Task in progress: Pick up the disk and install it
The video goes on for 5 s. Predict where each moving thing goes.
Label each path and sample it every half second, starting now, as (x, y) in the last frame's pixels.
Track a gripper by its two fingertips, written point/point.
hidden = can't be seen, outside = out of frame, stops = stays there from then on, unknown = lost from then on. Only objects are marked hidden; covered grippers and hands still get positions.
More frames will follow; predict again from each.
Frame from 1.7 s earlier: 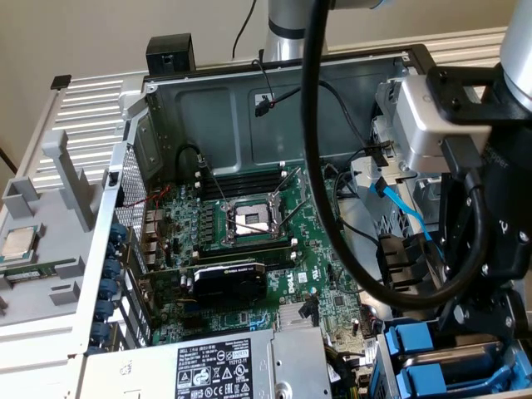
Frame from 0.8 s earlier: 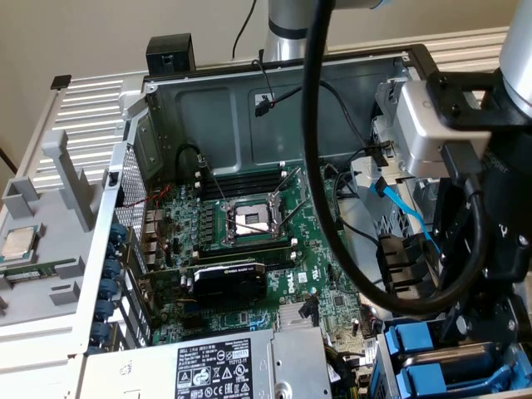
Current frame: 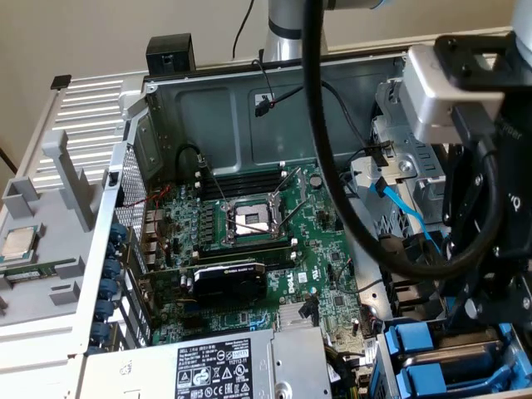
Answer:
black two-finger gripper: (450, 327)/(436, 278) (453, 322)/(439, 273) (456, 317)/(442, 268) (460, 311)/(445, 262) (462, 305)/(449, 260) (460, 296)/(453, 269) (459, 288)/(456, 279) (459, 289)/(457, 281) (460, 290)/(458, 283) (461, 293)/(458, 286) (464, 296)/(460, 290)

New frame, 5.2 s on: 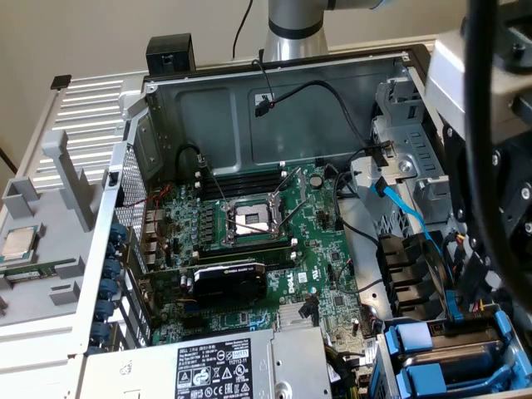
black two-finger gripper: (465, 297)/(460, 291) (469, 299)/(463, 294) (472, 301)/(465, 296) (474, 302)/(467, 297) (477, 302)/(469, 298) (478, 302)/(471, 298) (479, 301)/(472, 298) (481, 300)/(474, 297) (483, 300)/(476, 297) (486, 299)/(478, 296) (488, 298)/(480, 295)

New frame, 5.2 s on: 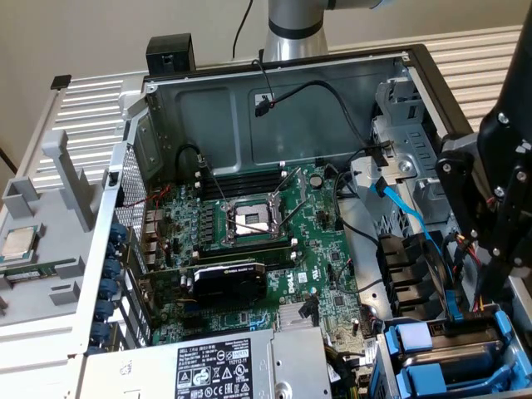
black two-finger gripper: (489, 298)/(481, 295) (490, 296)/(482, 293) (490, 294)/(483, 291) (491, 293)/(483, 290) (491, 292)/(484, 290) (492, 291)/(485, 289) (493, 291)/(485, 289) (491, 291)/(484, 289) (487, 292)/(479, 291) (482, 294)/(474, 293) (478, 296)/(469, 295)

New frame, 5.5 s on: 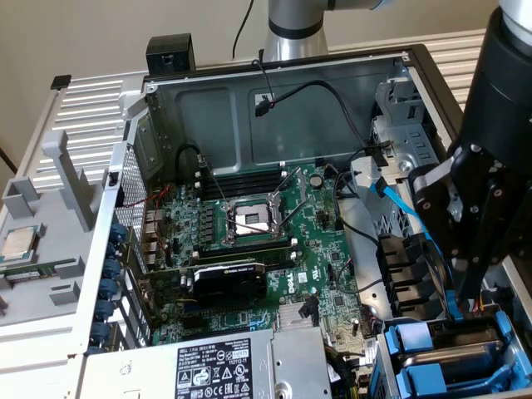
black two-finger gripper: (473, 298)/(465, 297) (471, 303)/(463, 302) (469, 308)/(461, 307) (467, 312)/(458, 311) (464, 315)/(456, 315) (462, 319)/(453, 318) (461, 321)/(453, 320) (464, 317)/(456, 317) (470, 306)/(462, 306) (475, 295)/(466, 294) (479, 285)/(470, 283)

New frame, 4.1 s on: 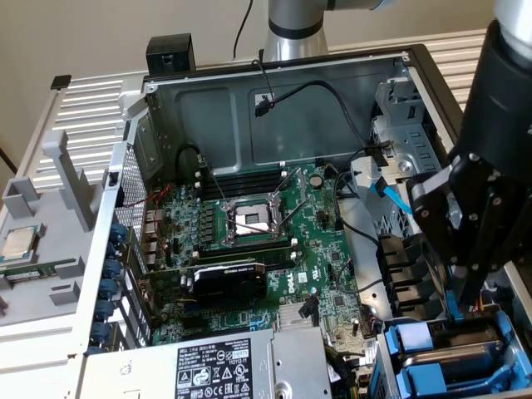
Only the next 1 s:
black two-finger gripper: (471, 304)/(463, 303) (475, 293)/(467, 292) (480, 282)/(471, 281)

